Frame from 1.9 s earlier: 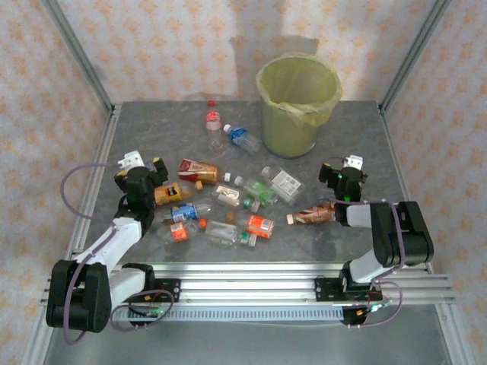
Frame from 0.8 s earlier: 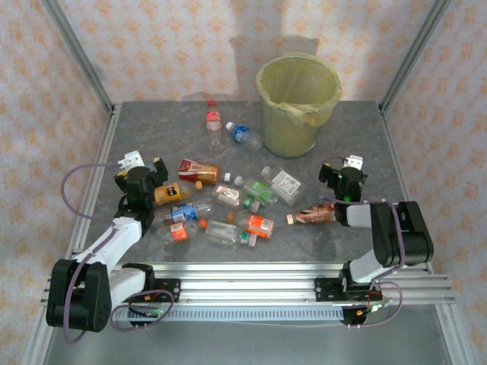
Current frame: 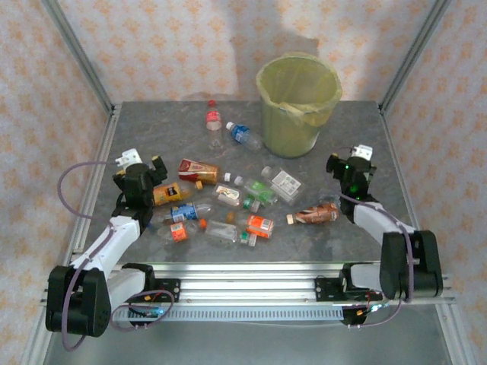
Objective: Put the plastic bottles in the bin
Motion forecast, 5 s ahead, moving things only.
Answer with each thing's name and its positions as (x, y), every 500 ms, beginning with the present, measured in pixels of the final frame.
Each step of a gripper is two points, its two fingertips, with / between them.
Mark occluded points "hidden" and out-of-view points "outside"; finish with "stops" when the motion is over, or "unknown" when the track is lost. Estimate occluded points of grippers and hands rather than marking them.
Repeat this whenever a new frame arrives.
brown coffee bottle with cream cap: (314, 215) (314, 215) (314, 215) (314, 215) (314, 215) (314, 215) (315, 213) (318, 210) (321, 201) (315, 153) (308, 104)
robot's right gripper: (337, 156)/(363, 164) (359, 158)/(383, 178) (353, 184)/(374, 206) (331, 203)/(351, 226) (322, 208)/(342, 229) (309, 206)/(328, 226) (306, 206)/(324, 224) (314, 210)/(324, 220) (316, 194)/(327, 204) (316, 142)/(329, 150) (309, 72)/(324, 79)

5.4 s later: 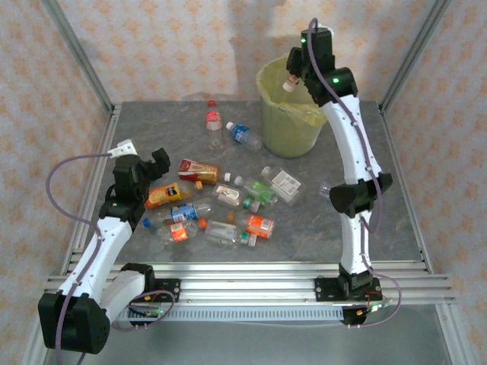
brown coffee bottle with cream cap: (302, 65) (303, 81) hidden hidden hidden hidden hidden hidden hidden hidden hidden
slim clear bottle with white cap: (345, 198) (345, 198) (345, 198) (345, 198) (345, 198) (345, 198) (345, 198) (345, 198) (345, 198) (347, 196) (352, 188)
bin with yellow liner: (297, 105) (297, 105) (297, 105) (298, 108) (302, 115) stops
robot's right gripper: (296, 56)/(311, 60) (296, 71)/(310, 72) (300, 100)/(313, 99) (302, 116)/(315, 115) (307, 123)/(322, 122) (300, 111)/(327, 111) (323, 97)/(354, 101) (344, 158)/(376, 169) (339, 192)/(369, 198) (338, 198)/(366, 203) (340, 183)/(366, 190)

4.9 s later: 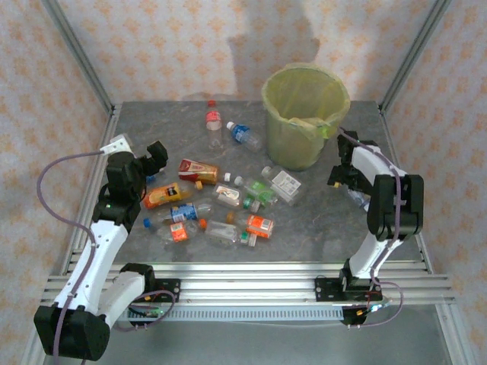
slim clear bottle with white cap: (352, 190) (350, 181) (351, 179) (362, 139) (343, 102) (318, 71) (305, 66) (306, 80) hidden hidden hidden
robot's right gripper: (339, 186)/(366, 193) (338, 185)/(358, 191) (346, 183)/(356, 188) (353, 142)/(365, 148) (341, 106)/(353, 111) (310, 79)/(322, 81) (298, 74)/(309, 75) (302, 89)/(313, 90) (297, 92)/(320, 93) (292, 87)/(323, 88) (318, 125)/(353, 131)

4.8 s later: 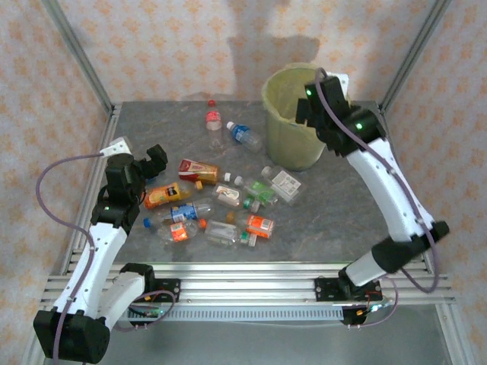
clear bottle with orange cap and label: (180, 231) (180, 231) (180, 231) (180, 231) (180, 231) (180, 231) (183, 229) (183, 227) (184, 224) (186, 212) (189, 193)
robot's left gripper: (129, 161)/(155, 148) (136, 181)/(159, 164) (139, 215)/(160, 196) (152, 228)/(176, 210) (158, 239)/(179, 219) (163, 245)/(178, 222) (167, 244)/(180, 221) (169, 237)/(180, 215) (171, 233)/(181, 214) (171, 221)/(179, 207) (175, 195)/(184, 183)
robot's right gripper: (309, 107)/(344, 111) (323, 159)/(354, 168) (318, 176)/(347, 187) stops

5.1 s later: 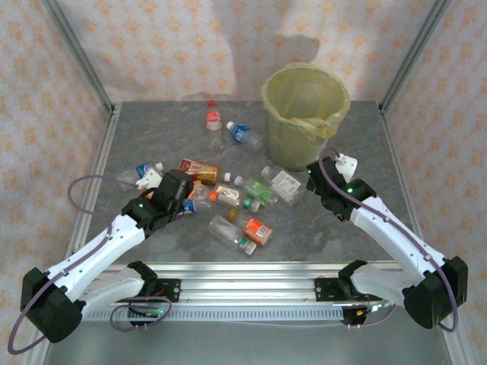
clear bottle with orange cap and label: (189, 190) (211, 130) (241, 96) (274, 71) (290, 78) (296, 100) (300, 121) stops
clear bottle with blue cap and label: (179, 209) (180, 219) (180, 221) (179, 216) stops
robot's left gripper: (175, 191)/(184, 179) (198, 130)/(208, 120) (225, 95)/(237, 85) (265, 59)/(276, 51) (277, 71)/(289, 68) (276, 74)/(294, 69) (274, 72)/(296, 65) (247, 33)/(275, 26) (202, 73)/(233, 67) (147, 141)/(177, 129) (155, 182)/(182, 169)
robot's right gripper: (320, 179)/(349, 189) (321, 178)/(349, 189) (321, 178)/(350, 189) (319, 177)/(348, 190) (314, 177)/(342, 189) (311, 178)/(337, 190) (309, 178)/(336, 189) (312, 181)/(340, 191) (305, 186)/(333, 192) (299, 191)/(324, 192) (288, 192)/(315, 189)

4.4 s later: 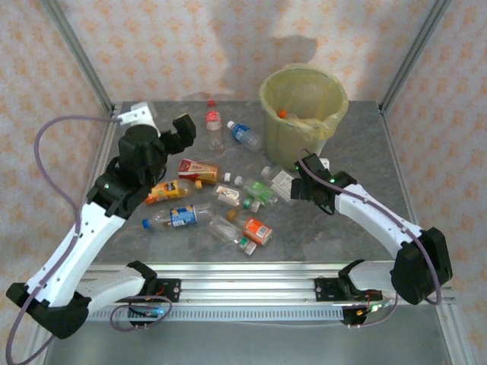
square clear bottle with white label: (283, 184) (283, 184) (282, 183) (282, 183) (282, 183) (282, 184) (287, 185) (294, 186) (300, 188) (304, 192) (307, 194)
robot's left gripper: (154, 127)/(185, 116) (153, 177)/(180, 165) (158, 182)/(184, 168) stops
robot's right gripper: (300, 189)/(326, 192) (292, 192)/(316, 190) (284, 187)/(310, 182) (282, 184)/(307, 178) (276, 183)/(299, 176) (276, 185)/(299, 178) (289, 188)/(315, 186) (294, 192)/(320, 194) (292, 188)/(318, 190) (310, 190)/(337, 198) (307, 184)/(334, 191)

